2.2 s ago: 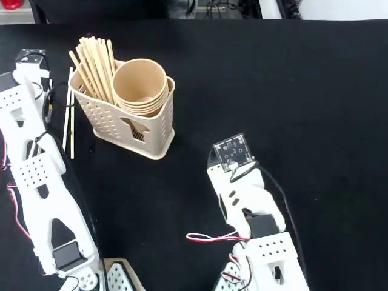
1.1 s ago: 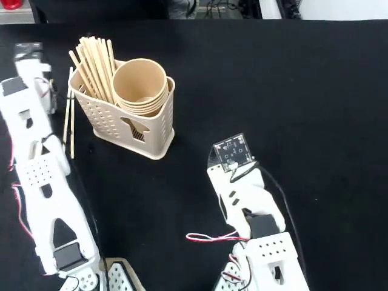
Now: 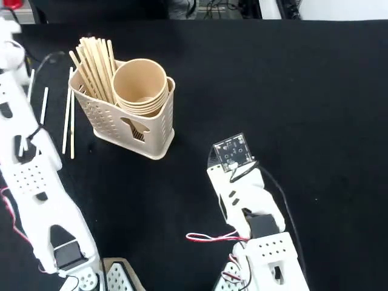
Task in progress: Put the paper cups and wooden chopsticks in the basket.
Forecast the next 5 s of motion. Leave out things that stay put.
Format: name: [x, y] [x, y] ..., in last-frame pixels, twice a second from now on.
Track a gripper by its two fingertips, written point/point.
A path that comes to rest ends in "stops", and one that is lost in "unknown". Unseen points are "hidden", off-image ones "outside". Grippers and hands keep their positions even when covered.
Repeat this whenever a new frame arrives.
wooden chopstick: [19, 104] [21, 104] [23, 104] [32, 92] [53, 42] [78, 40] [93, 79] [94, 82] stops
wooden chopstick: [40, 134] [40, 134] [40, 134] [40, 134] hidden hidden hidden [40, 134] [35, 130] [28, 124] [21, 118]
left gripper: [15, 88]/[19, 88] [8, 65]/[11, 63] [0, 42]/[3, 38] [1, 52]/[6, 48] [37, 22]/[44, 19] [70, 28]/[79, 26] [64, 37]/[89, 29] [32, 77]/[51, 72] [20, 90]/[35, 87] [16, 94]/[26, 91] [12, 97]/[17, 96]

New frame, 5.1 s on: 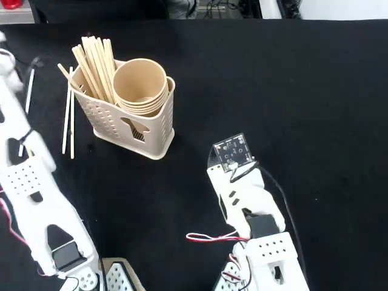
wooden chopstick: [19, 116] hidden [28, 93] [34, 62] [50, 33] [79, 47] [95, 73] [98, 79] stops
left gripper: [11, 98]/[15, 97] [4, 75]/[7, 73] [8, 61]/[13, 58] [10, 41]/[16, 38] [28, 10]/[32, 6] [43, 37]/[52, 32] [7, 79]/[21, 74] [5, 95]/[19, 90] [11, 103]/[25, 100] [17, 112]/[32, 110] [25, 124]/[38, 122]

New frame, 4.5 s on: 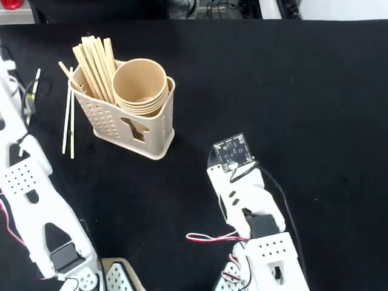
wooden chopstick: [30, 113] [33, 116] [32, 141] [39, 155] [46, 169] [47, 172] hidden hidden hidden [55, 32] [84, 65]
left gripper: [17, 112]/[32, 110] [25, 124]/[38, 122] [21, 152]/[32, 150] [29, 158]/[41, 156] [36, 165]/[50, 162] [45, 153]/[58, 151] [44, 146]/[51, 144] [14, 121]/[19, 119] [5, 74]/[6, 70] [28, 26]/[34, 21] [54, 29]/[73, 20]

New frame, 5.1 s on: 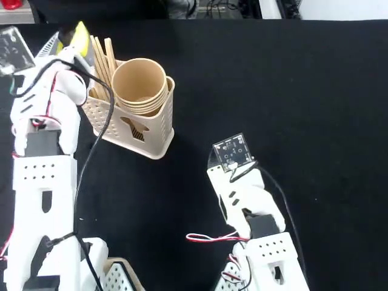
wooden chopstick: hidden [67, 106] [67, 106] [67, 106] [67, 106] hidden hidden hidden [21, 104] [39, 58] [80, 39]
wooden chopstick: hidden [73, 115] [73, 115] [73, 115] [73, 115] hidden hidden [58, 112] [58, 112] [58, 112] hidden
left gripper: [59, 32]/[81, 22] [11, 41]/[32, 31] [11, 82]/[29, 78] [34, 90]/[50, 87] [54, 98]/[67, 95] [60, 102]/[67, 100] [46, 94]/[50, 92] [23, 80]/[27, 79] [8, 67]/[13, 65] [28, 44]/[35, 42] [67, 21]/[75, 20]

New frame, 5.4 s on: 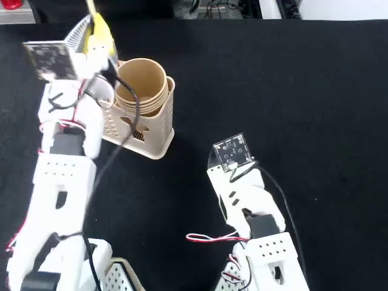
wooden chopstick: [99, 33] [74, 38] [109, 78] stops
left gripper: [90, 15]/[97, 13] [55, 15]/[62, 12] [53, 30]/[78, 20] [45, 68]/[64, 61] [39, 100]/[54, 95] [48, 107]/[56, 105] [36, 110]/[41, 109] [22, 93]/[25, 91] [8, 75]/[10, 73] [15, 55]/[17, 53] [53, 33]/[58, 31]

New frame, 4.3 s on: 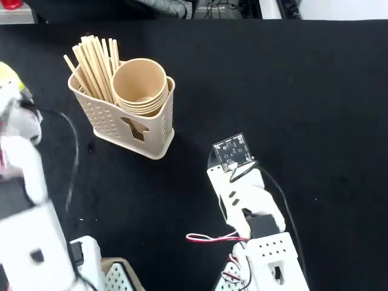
wooden chopstick: hidden hidden [84, 35] [101, 64] [106, 79] stops
left gripper: [0, 64]/[1, 62] [38, 42]/[42, 40] [76, 20]/[82, 18] [89, 52]/[108, 46] [19, 40]/[38, 32] [33, 72]/[50, 66] [59, 107]/[75, 103] [34, 136]/[46, 133] [48, 167]/[56, 164] [71, 178]/[78, 176] [76, 180]/[83, 179]
right gripper: [213, 147]/[218, 146] [213, 147]/[218, 146] [213, 147]/[218, 146] [213, 147]/[218, 146] [213, 147]/[218, 146] [213, 147]/[218, 146] [213, 148]/[219, 146] [216, 149]/[222, 147] [229, 128]/[240, 124] [195, 96]/[208, 89] [179, 89]/[193, 83]

